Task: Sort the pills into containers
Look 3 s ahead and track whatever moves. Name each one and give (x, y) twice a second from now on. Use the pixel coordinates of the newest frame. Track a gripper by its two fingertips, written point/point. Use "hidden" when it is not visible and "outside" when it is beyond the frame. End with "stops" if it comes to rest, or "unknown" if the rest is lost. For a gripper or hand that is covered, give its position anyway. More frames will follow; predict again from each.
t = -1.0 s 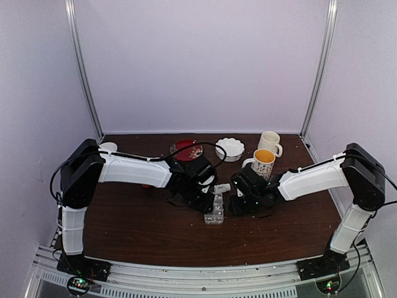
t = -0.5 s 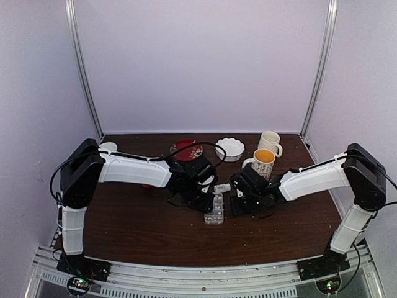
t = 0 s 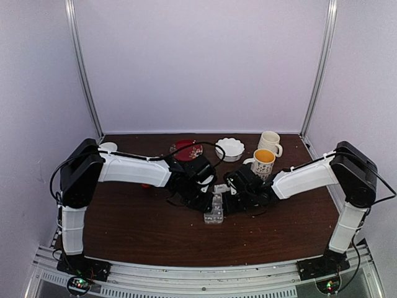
robot's left gripper: (204, 209)/(211, 211) (203, 209)/(210, 211) (175, 165)/(193, 170) (101, 140)/(128, 142) (75, 162)/(99, 161) (75, 164)/(98, 163) (82, 161)/(104, 163)
robot's right gripper: (224, 208)/(224, 208) (223, 207)/(223, 207) (247, 154)/(254, 153) (293, 136)/(320, 135) (303, 156)/(326, 158) (302, 159)/(324, 162) (302, 155)/(324, 158)

